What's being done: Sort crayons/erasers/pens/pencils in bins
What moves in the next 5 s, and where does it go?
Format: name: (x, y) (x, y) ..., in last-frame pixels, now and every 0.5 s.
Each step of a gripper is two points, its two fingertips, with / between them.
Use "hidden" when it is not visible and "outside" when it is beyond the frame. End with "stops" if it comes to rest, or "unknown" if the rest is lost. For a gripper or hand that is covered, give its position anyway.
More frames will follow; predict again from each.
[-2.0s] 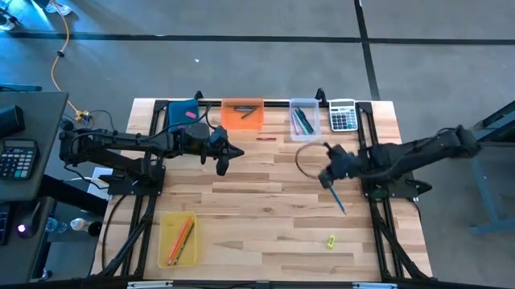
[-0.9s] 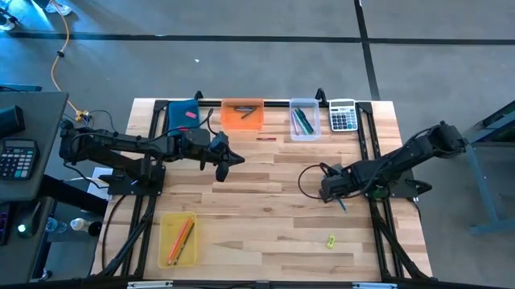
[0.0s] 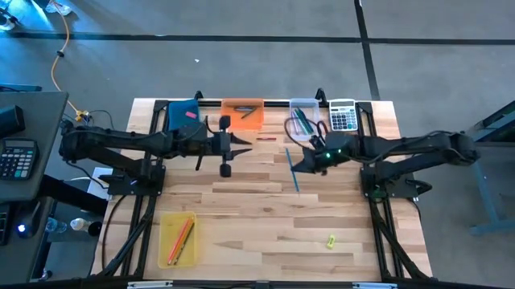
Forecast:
blue pencil: (292, 170) (270, 158) (261, 157) (251, 156) (246, 154) (244, 150) (248, 148) (259, 148) (263, 142) (263, 129) (263, 132)
robot's left gripper: (252, 146)/(252, 149) (258, 143)/(258, 150) (259, 140)/(259, 146) (260, 143)/(260, 147) (258, 144)/(258, 145) (255, 143)/(255, 144) (256, 154)/(256, 154) (268, 159)/(268, 159) (269, 152)/(269, 154) (270, 136)/(271, 140) (270, 136)/(270, 137)
robot's right gripper: (292, 170)/(292, 170) (269, 158)/(269, 158) (256, 158)/(256, 158) (256, 156)/(256, 156) (257, 156)/(257, 157) (272, 142)/(272, 137) (260, 142)/(260, 134) (257, 143)/(256, 137) (257, 136)/(257, 136) (259, 122)/(259, 122) (259, 122)/(259, 120)

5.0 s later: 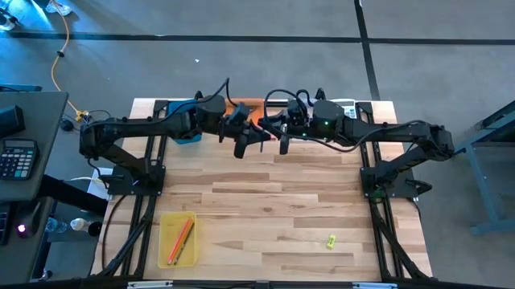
blue pencil: (263, 132) (245, 134) (203, 176) (180, 214) (182, 234) hidden hidden (181, 243) stops
robot's left gripper: (270, 136)/(270, 137) (250, 141)/(250, 141) (203, 189)/(203, 189) (175, 228)/(175, 228) (178, 247)/(178, 247) (180, 240)/(180, 240) (177, 246)/(179, 247) (172, 243)/(178, 248) (185, 224)/(187, 227) (220, 177)/(220, 177) (234, 162)/(234, 162)
robot's right gripper: (259, 122)/(259, 120) (278, 109)/(282, 98) (304, 93)/(304, 92) (306, 88)/(307, 88) (307, 86)/(307, 86) (308, 84)/(308, 84) (308, 84)/(308, 84) (308, 84)/(308, 84) (308, 87)/(308, 87) (304, 109)/(304, 109) (280, 134)/(280, 134)

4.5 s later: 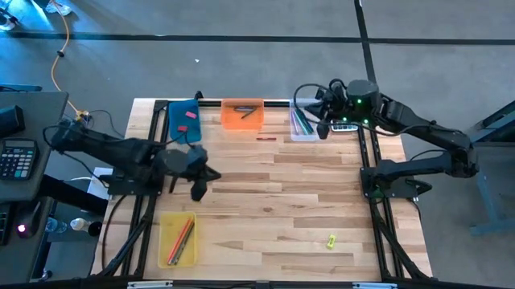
dark red crayon: (266, 139) (266, 139) (266, 139) (266, 139) (266, 139) (265, 139) (260, 138) (250, 118) (245, 112) stops
robot's left gripper: (220, 177)/(220, 177) (234, 162)/(234, 162) (222, 148)/(222, 148) (217, 145)/(217, 145) stops
robot's right gripper: (304, 109)/(304, 109) (280, 134)/(280, 134) (272, 139)/(272, 137) (272, 139)/(273, 134) (272, 141)/(273, 136) (273, 140)/(273, 139) (268, 141)/(268, 141) (250, 116)/(251, 115) (253, 117)/(253, 116) (252, 118)/(254, 115) (248, 105)/(248, 105)

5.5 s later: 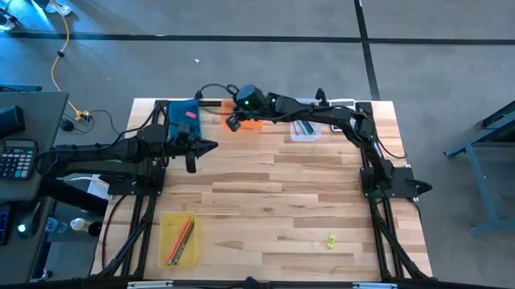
robot's right gripper: (233, 108)/(233, 108) (248, 133)/(248, 133) (284, 175)/(284, 175) (313, 219)/(313, 219) (323, 240)/(325, 241) (325, 243)/(335, 244) (322, 241)/(331, 242) (311, 234)/(317, 234) (307, 238)/(316, 236) (308, 243)/(318, 241) (310, 242)/(316, 241)

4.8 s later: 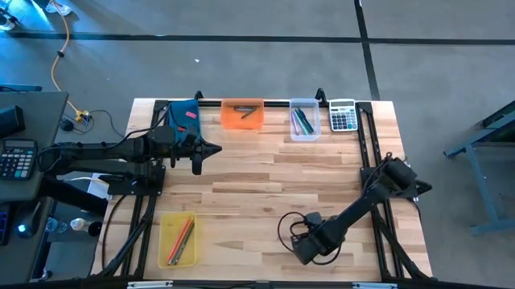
yellow-green eraser: hidden hidden hidden hidden (257, 148) (260, 149) (262, 150) (263, 150) (258, 143) (246, 127) (212, 113)
robot's left gripper: (222, 149)/(222, 149) (222, 149)/(222, 149) (223, 150)/(223, 150) (232, 157)/(232, 157) (241, 152)/(241, 151) (254, 148)/(255, 147) (259, 153)/(260, 152) (260, 149)/(260, 148) (259, 144)/(259, 144) (244, 125)/(244, 126) (212, 114)/(212, 114)
robot's right gripper: (310, 241)/(320, 239) (310, 242)/(313, 241) (287, 212)/(290, 211) (265, 171)/(267, 169) (259, 151)/(261, 149) (264, 154)/(265, 151) (264, 155)/(265, 152) (264, 156)/(265, 153) (261, 150)/(265, 143) (257, 136)/(262, 128) (272, 128)/(272, 127)

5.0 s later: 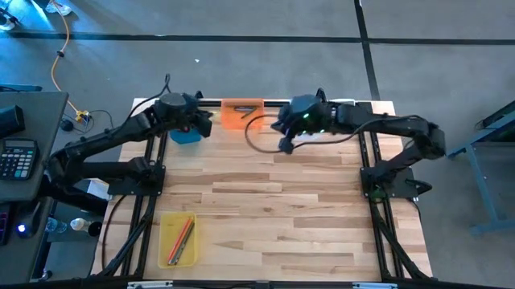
robot's left gripper: (212, 114)/(212, 114) (192, 116)/(192, 116) (186, 117)/(187, 117) (189, 122)/(189, 122) (189, 124)/(192, 125) (189, 125)/(194, 127) (188, 122)/(196, 126) (195, 109)/(197, 111) (212, 102)/(212, 102) (205, 94)/(205, 94) (206, 90)/(206, 90)
robot's right gripper: (272, 128)/(272, 127) (298, 114)/(298, 114) (301, 113)/(301, 113) (302, 110)/(302, 110) (302, 110)/(302, 110) (303, 108)/(303, 108) (306, 104)/(306, 104) (322, 93)/(322, 93) (342, 102)/(342, 102) (355, 106)/(355, 106) (360, 103)/(360, 103)

